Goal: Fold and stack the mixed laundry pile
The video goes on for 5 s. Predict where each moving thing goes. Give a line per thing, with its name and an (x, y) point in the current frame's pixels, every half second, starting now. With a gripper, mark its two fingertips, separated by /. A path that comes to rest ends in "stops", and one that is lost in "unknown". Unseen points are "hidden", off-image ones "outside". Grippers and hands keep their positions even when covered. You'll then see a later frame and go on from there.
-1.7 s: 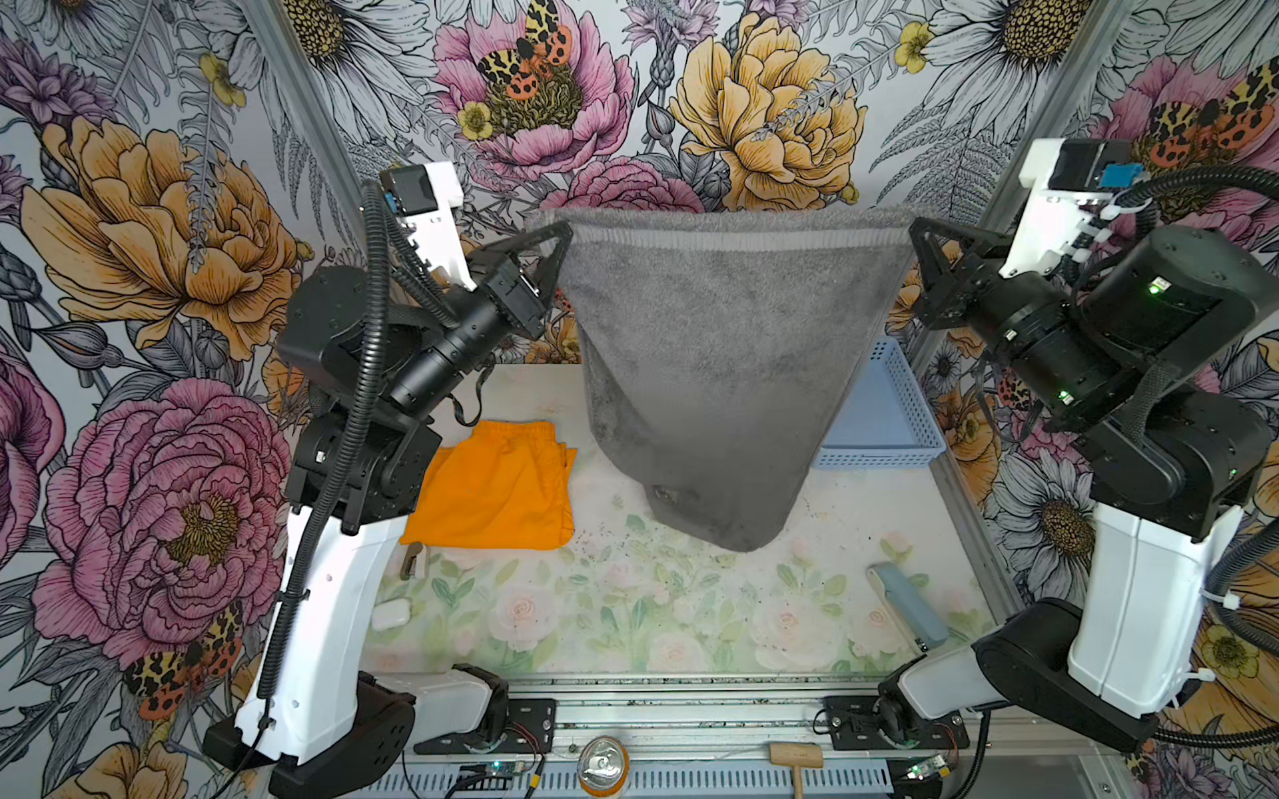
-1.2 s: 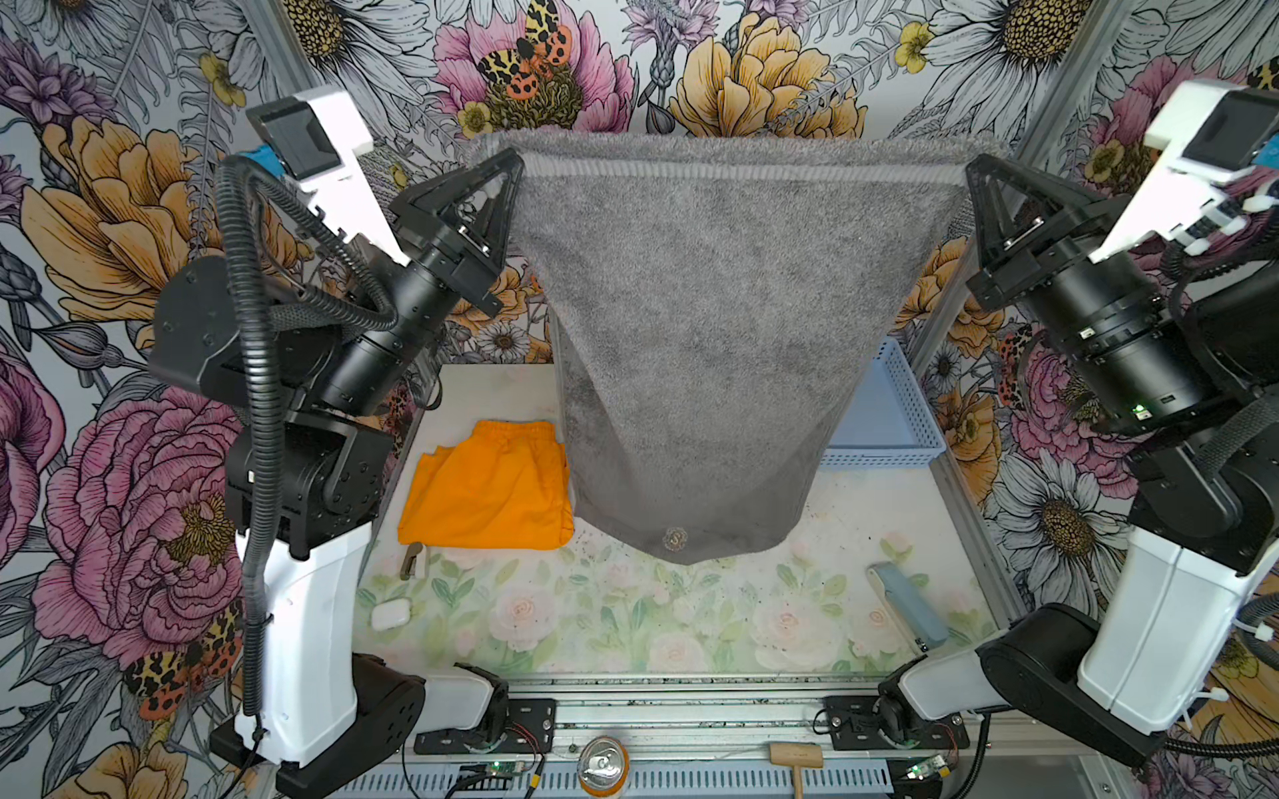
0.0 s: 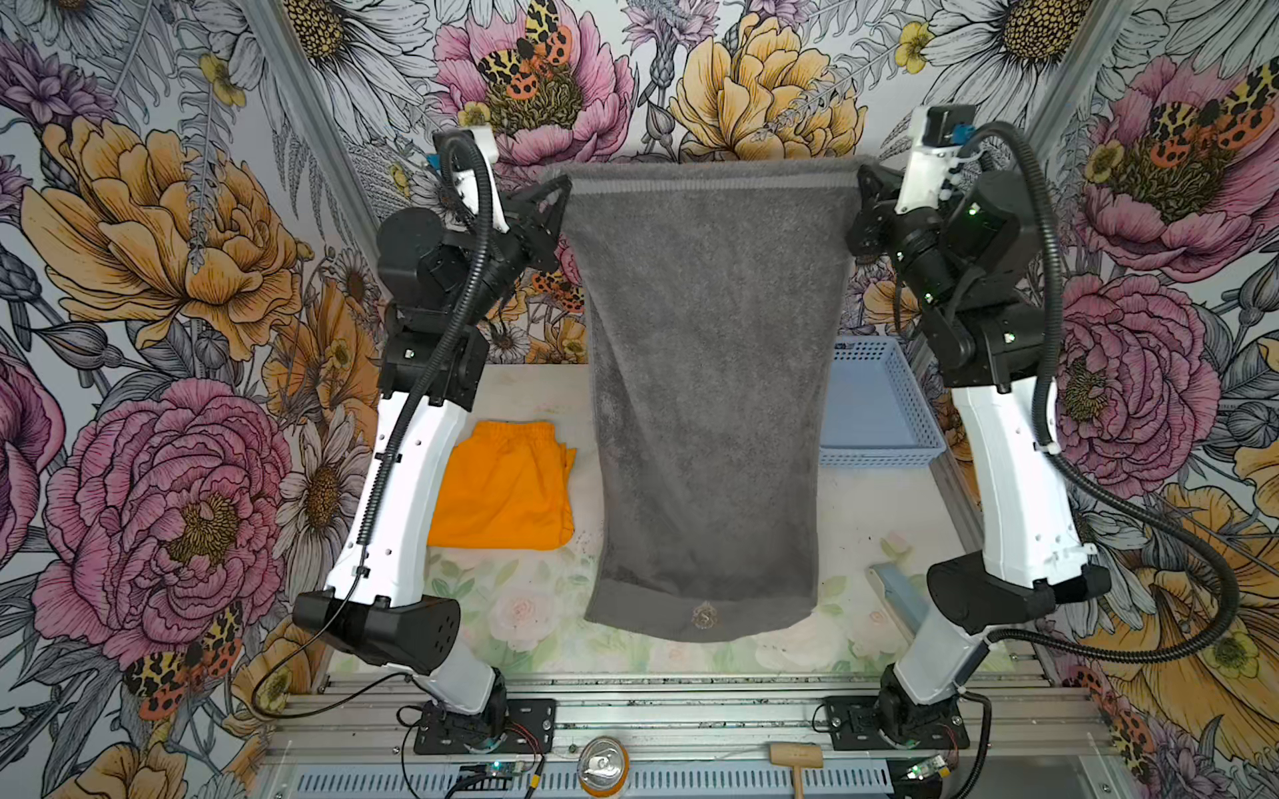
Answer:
grey towel: (707, 392) (694, 436) (684, 477) (687, 500) (686, 506) (685, 509) (684, 512) (687, 518) (696, 528) stops
robot's left gripper: (561, 179)/(563, 179) (582, 271)/(582, 271) (589, 356)/(590, 356) (594, 420)/(594, 420) (590, 482)/(591, 482) (592, 532)/(593, 532) (591, 560)/(592, 559) (598, 573)/(599, 572) (609, 576)/(609, 575) (611, 525)/(612, 525) (614, 457)/(615, 457)
robot's right gripper: (870, 168)/(871, 168) (793, 276)/(794, 276) (782, 349)/(783, 349) (790, 413)/(790, 413) (790, 461)/(791, 461) (792, 509)/(792, 509) (790, 526)/(791, 526) (802, 533)/(802, 533) (817, 541)/(817, 541) (817, 485)/(818, 485) (832, 427)/(832, 427)

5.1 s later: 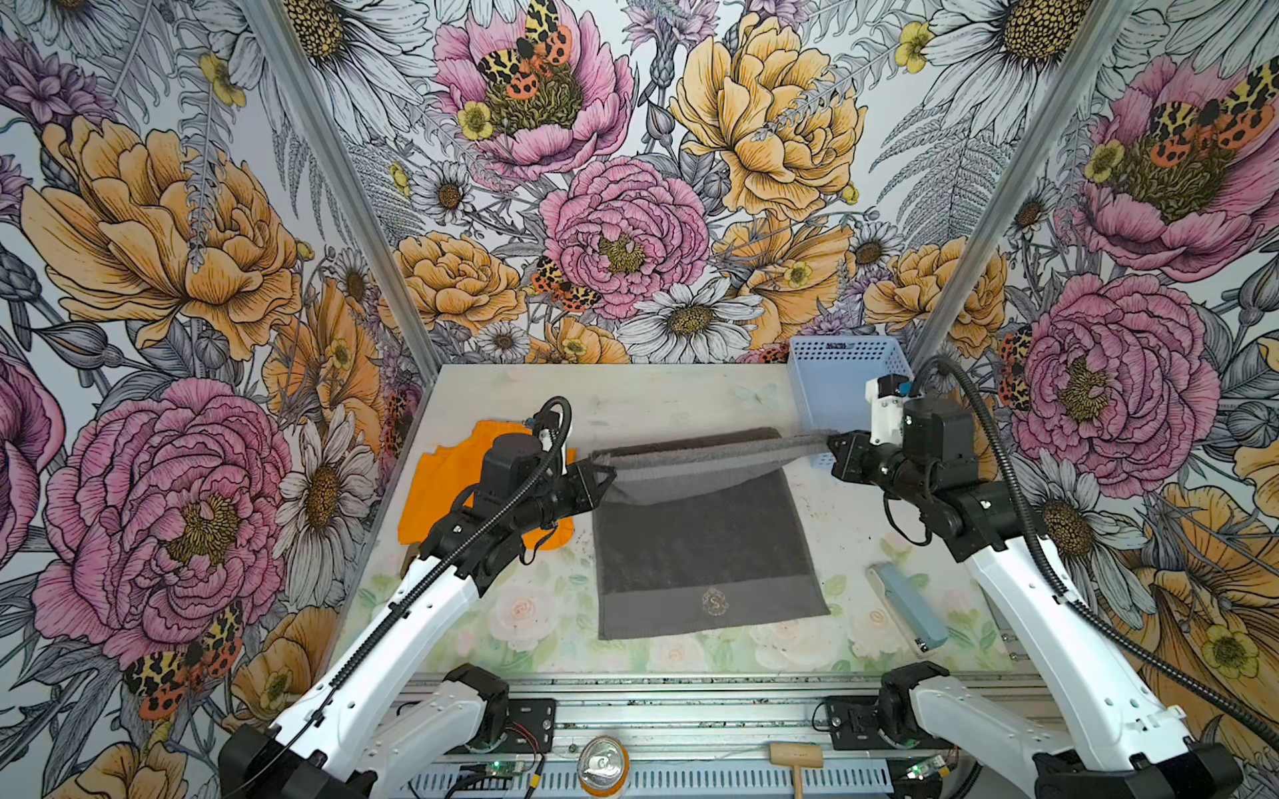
grey towel: (703, 531) (701, 535) (701, 535) (700, 502) (698, 487) (701, 530) stops
robot's left gripper: (612, 473)/(613, 473) (614, 574)/(615, 574) (601, 551)/(602, 551) (595, 356)/(597, 355) (590, 362)/(591, 362) (596, 464)/(597, 464) (609, 544)/(610, 544) (611, 609)/(612, 609) (609, 620)/(610, 619) (614, 628)/(616, 627) (593, 644)/(613, 633)
robot's right gripper: (832, 440)/(832, 440) (817, 541)/(818, 541) (814, 505)/(814, 505) (799, 334)/(799, 334) (793, 326)/(793, 326) (802, 424)/(803, 424) (814, 491)/(814, 491) (812, 564)/(813, 564) (813, 595)/(813, 596) (818, 596)/(819, 596) (817, 611)/(831, 619)

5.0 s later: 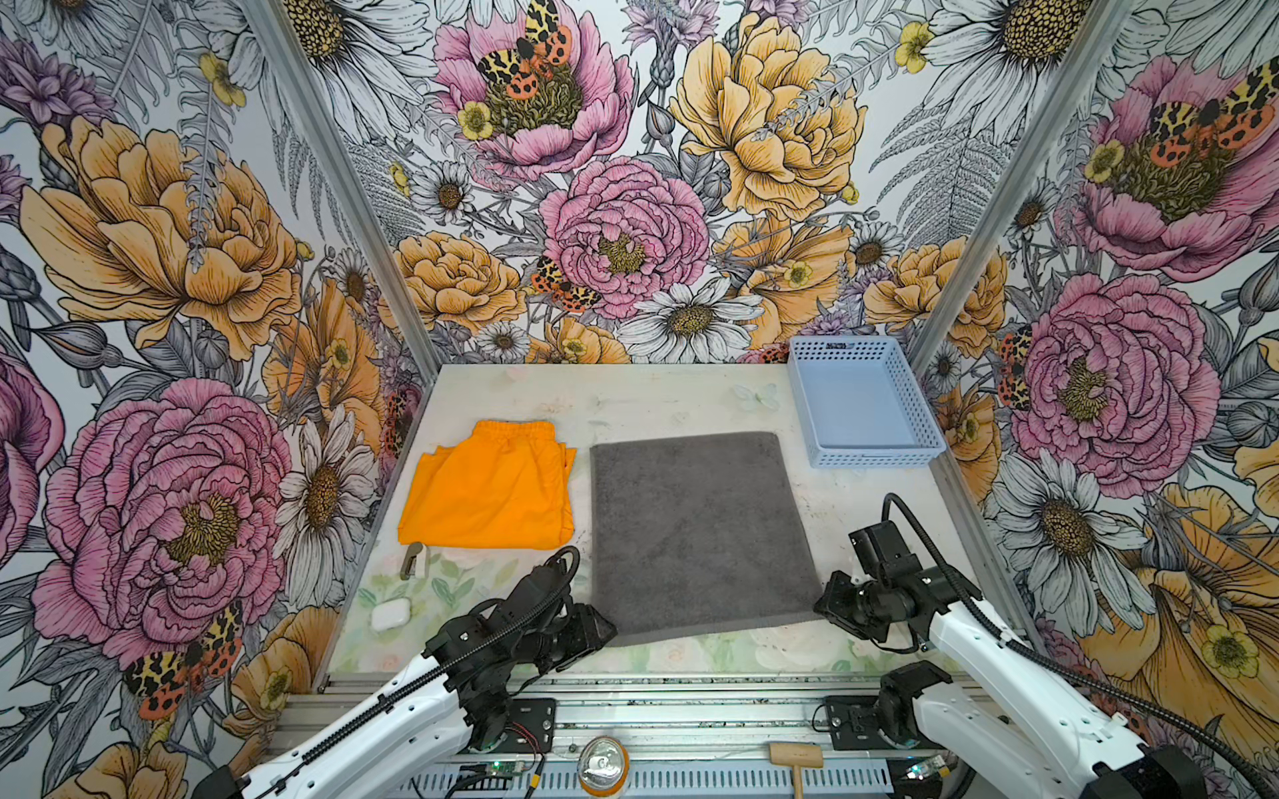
grey towel: (701, 537) (703, 539) (703, 539) (703, 539) (703, 539) (703, 539) (703, 539) (702, 535) (697, 524) stops
robot's left gripper: (596, 644)/(615, 633) (586, 602)/(611, 587) (591, 463)/(609, 454) (597, 460)/(610, 456) (598, 460)/(612, 455) (593, 452)/(613, 447) (593, 455)/(611, 450) (599, 455)/(612, 452) (609, 445)/(610, 445) (600, 416)/(600, 416) (599, 460)/(599, 460)
robot's right gripper: (816, 609)/(830, 618) (813, 563)/(830, 570) (778, 447)/(791, 451) (765, 437)/(775, 439) (767, 435)/(777, 437) (767, 438)/(780, 439) (762, 437)/(778, 439) (762, 437)/(767, 437) (766, 429)/(766, 429) (772, 401)/(773, 401) (786, 440)/(787, 440)

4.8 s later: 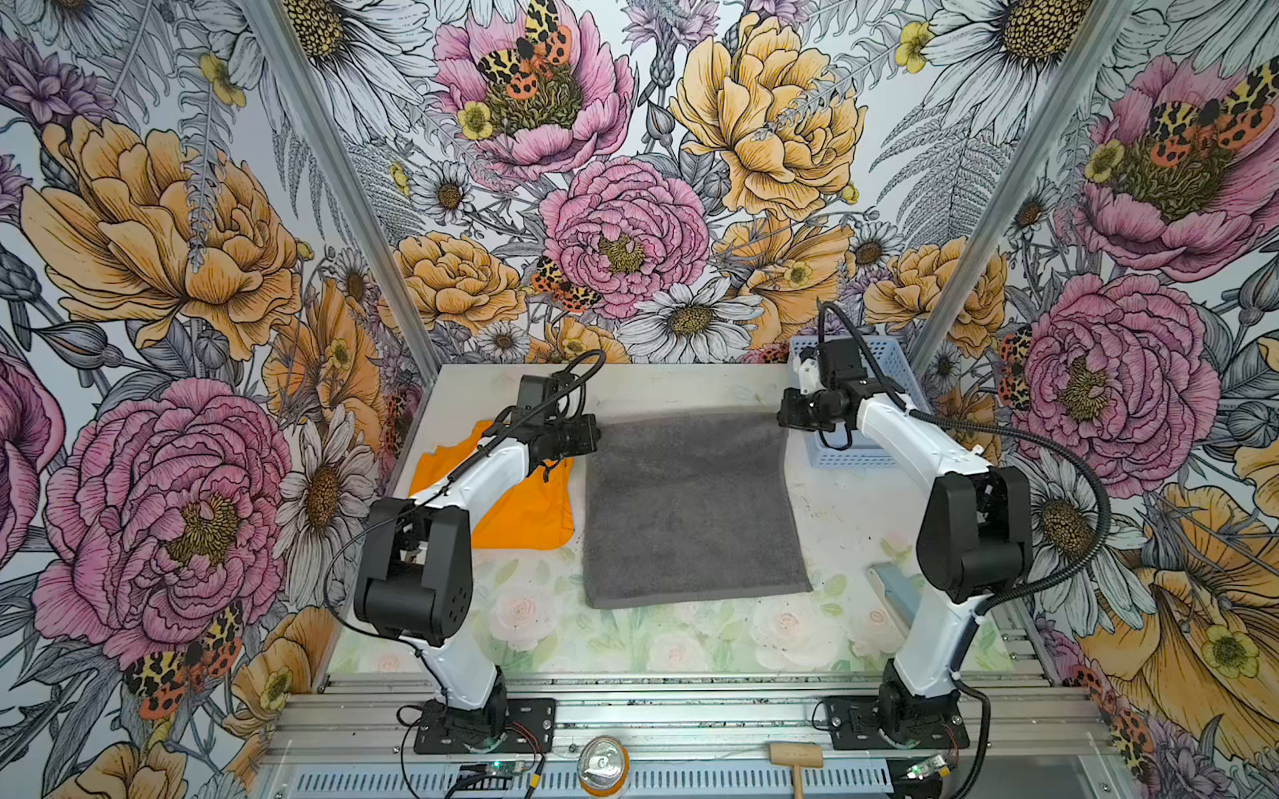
grey towel: (691, 507) (693, 533) (693, 549) (693, 552) (695, 553) (695, 556) (695, 557) (695, 557) (695, 556) (694, 552) (678, 532)
robot's left gripper: (598, 435)/(598, 435) (598, 503)/(599, 503) (597, 539)/(598, 539) (586, 566)/(603, 560) (590, 548)/(611, 542) (611, 574)/(631, 570) (579, 572)/(608, 561) (576, 571)/(606, 563) (591, 560)/(614, 554) (616, 553)/(620, 552) (609, 529)/(612, 529)
robot's right gripper: (782, 416)/(782, 416) (795, 481)/(795, 481) (799, 533)/(799, 533) (798, 540)/(811, 543) (778, 514)/(795, 517) (774, 568)/(790, 570) (776, 541)/(802, 545) (775, 530)/(803, 534) (771, 540)/(800, 544) (769, 542)/(775, 543) (764, 538)/(765, 539)

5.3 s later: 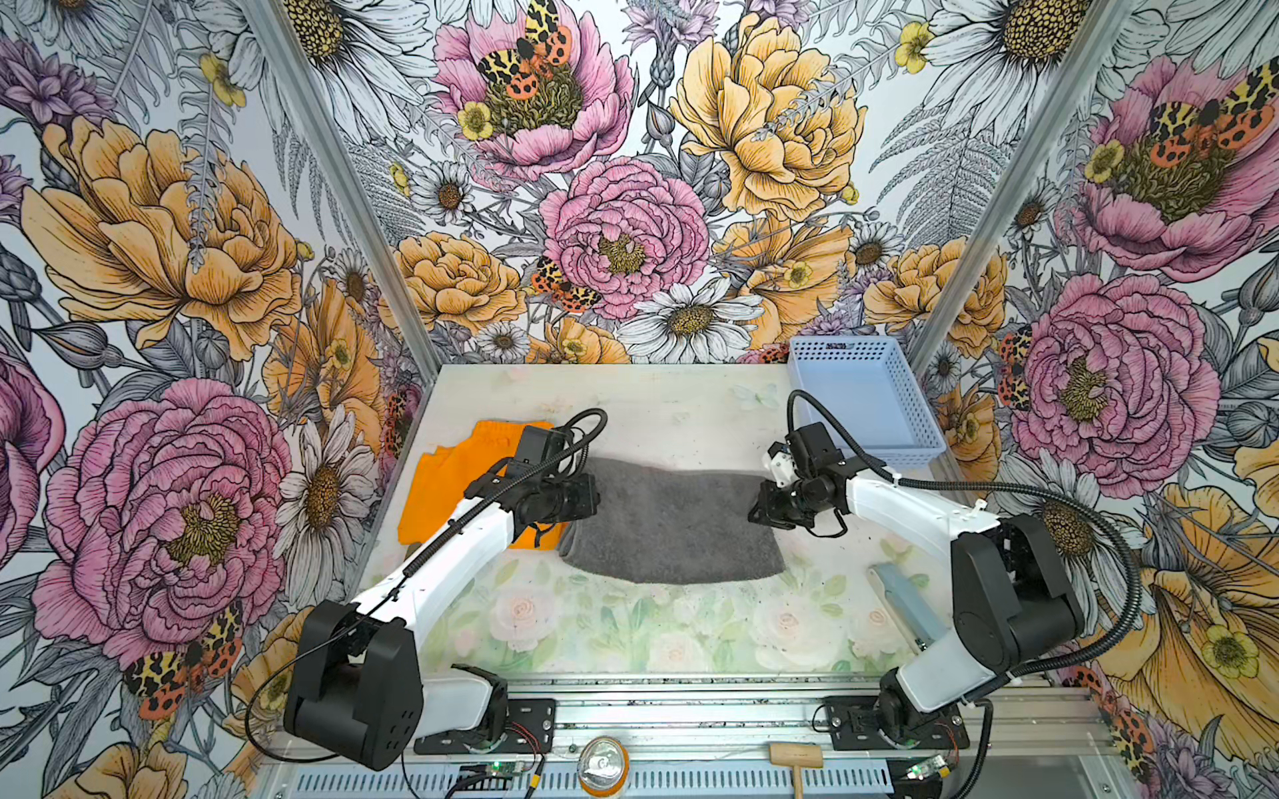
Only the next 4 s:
grey towel: (669, 521) (600, 479) (518, 467) (509, 477) stops
robot's left gripper: (594, 500)/(597, 499) (524, 461)/(527, 460) (435, 450)/(439, 449) (409, 468)/(432, 456) (412, 459)/(455, 438) (468, 484)/(519, 472) (477, 474)/(527, 467) (485, 472)/(534, 467) (485, 466)/(533, 461)
robot's right gripper: (751, 518)/(753, 519) (686, 472)/(688, 473) (602, 459)/(604, 459) (585, 467)/(603, 471) (620, 459)/(648, 461) (703, 470)/(745, 463) (822, 474)/(873, 477) (830, 468)/(881, 471) (833, 462)/(884, 467)

